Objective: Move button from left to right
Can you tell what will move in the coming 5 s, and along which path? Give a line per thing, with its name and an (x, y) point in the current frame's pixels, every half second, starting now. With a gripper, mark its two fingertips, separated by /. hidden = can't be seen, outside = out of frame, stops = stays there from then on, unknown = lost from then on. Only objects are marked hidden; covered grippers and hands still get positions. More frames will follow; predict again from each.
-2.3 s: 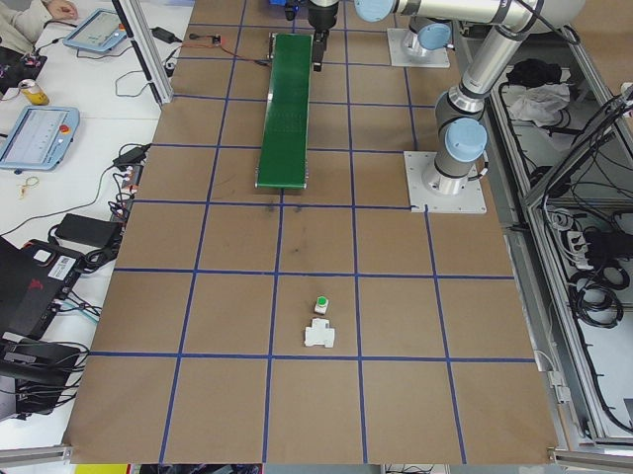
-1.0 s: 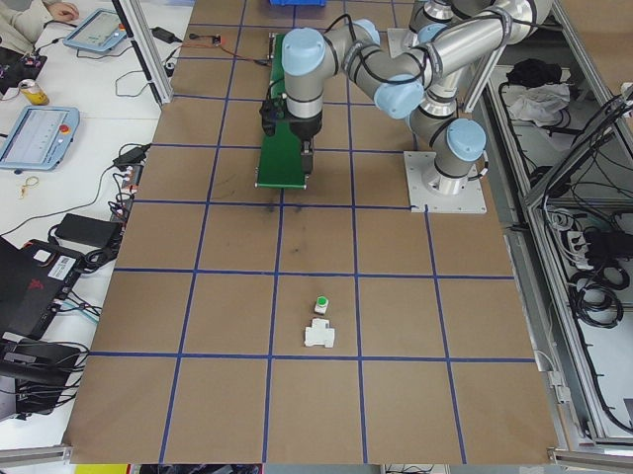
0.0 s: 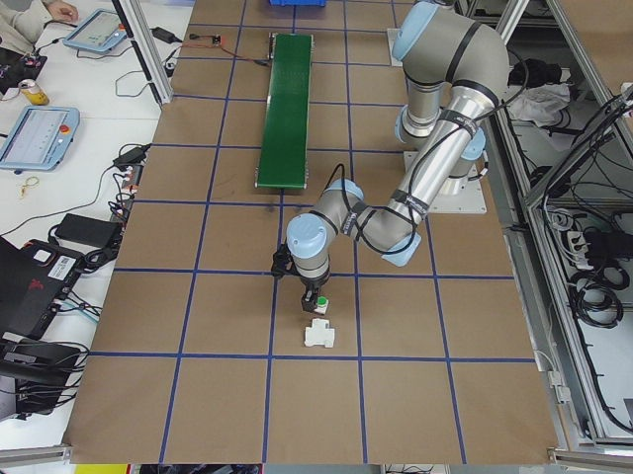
white push button with green cap: (321, 305) (321, 305) (321, 305) (321, 305) (323, 301) (324, 298) (321, 278) (307, 223) (286, 165) (282, 158) (281, 161)
robot's left gripper: (313, 305)/(323, 276) (313, 310)/(323, 282) (314, 311)/(324, 283) (316, 313)/(327, 285) (323, 302)/(325, 296) (324, 299)/(324, 299) (325, 288)/(325, 288) (310, 229)/(310, 229) (284, 167)/(284, 167) (282, 153)/(282, 153) (279, 164)/(279, 164)

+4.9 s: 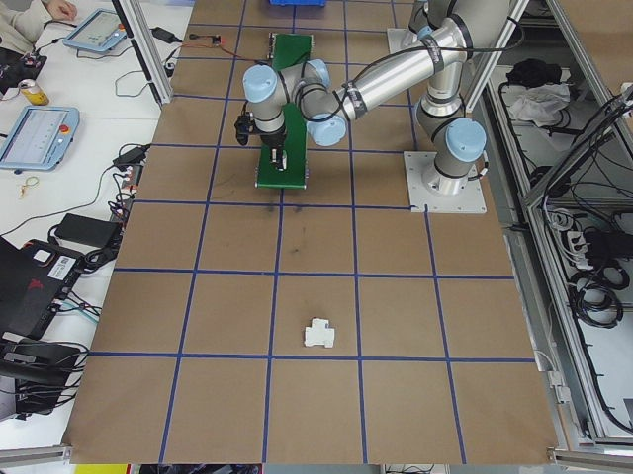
white push button with green cap: (281, 160) (279, 165) (280, 167) (282, 162) (283, 148) (284, 135) (285, 122) (286, 111) (288, 100) (289, 89) (290, 77)
robot's left gripper: (280, 163)/(280, 163) (277, 169)/(277, 169) (279, 177)/(281, 160) (282, 164)/(282, 141) (293, 127)/(293, 105) (312, 105)/(311, 82) (314, 108)/(313, 87) (318, 107)/(315, 86) (321, 107)/(318, 86) stops
robot's right gripper: outside outside outside outside outside outside (290, 21)/(291, 9) (282, 34)/(286, 25) (283, 39)/(284, 31) stops

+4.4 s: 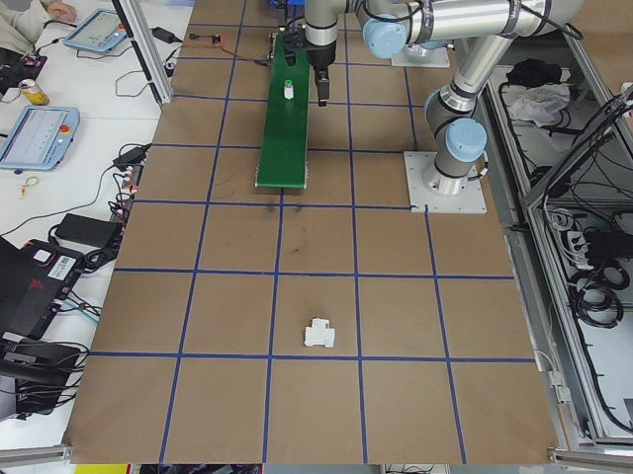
robot's left gripper: (322, 105)/(319, 84) (322, 104)/(319, 83) (325, 103)/(321, 82) (330, 105)/(326, 85) (326, 109)/(323, 90) (323, 111)/(320, 91) (320, 113)/(316, 94) (319, 114)/(315, 94) (316, 113)/(313, 94) (319, 116)/(315, 96) (312, 117)/(310, 97)
robot's right gripper: (282, 40)/(284, 32) (283, 42)/(287, 34) (283, 53)/(288, 44) (286, 68)/(289, 56) (289, 61)/(289, 61) (294, 48)/(294, 48) (280, 12)/(280, 12) outside outside outside outside

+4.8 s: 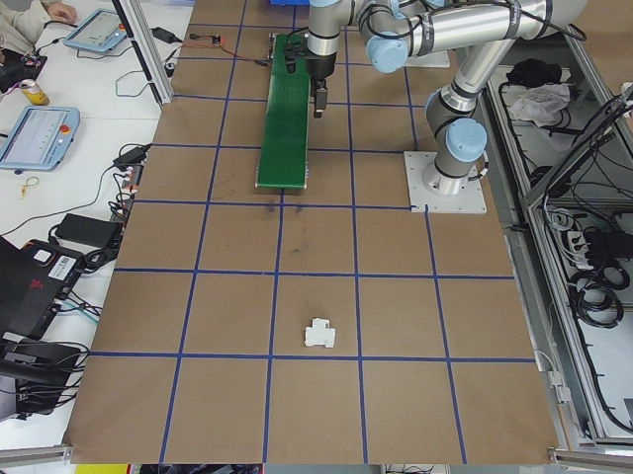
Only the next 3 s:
robot's left gripper: (315, 117)/(312, 97) (311, 111)/(311, 93) (304, 99)/(308, 81) (305, 96)/(308, 78) stops

